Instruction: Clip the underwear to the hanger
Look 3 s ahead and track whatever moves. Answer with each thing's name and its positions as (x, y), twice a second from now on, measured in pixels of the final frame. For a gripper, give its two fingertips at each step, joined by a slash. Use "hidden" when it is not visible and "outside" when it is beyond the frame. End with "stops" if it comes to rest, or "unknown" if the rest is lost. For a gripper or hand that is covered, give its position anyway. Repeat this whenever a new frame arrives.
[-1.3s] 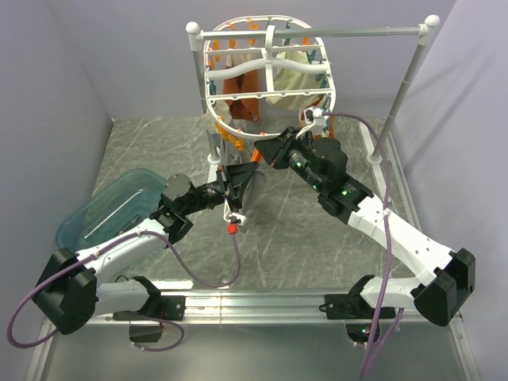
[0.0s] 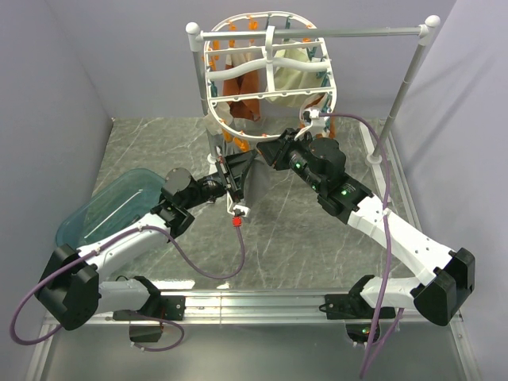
gray underwear: (246, 175) (244, 167) (240, 158) stops
robot's left gripper: (256, 152)/(256, 152) (255, 152)/(255, 152) (254, 155)/(254, 155) (252, 156)/(253, 163) (240, 159)/(246, 185) (191, 148)/(218, 166) (172, 179)/(197, 178)
robot's right gripper: (259, 145)/(261, 145) (254, 161)/(266, 161) (252, 168)/(270, 167) (262, 168)/(282, 163) (278, 173)/(298, 163) (316, 175)/(339, 166) (320, 198)/(344, 196)

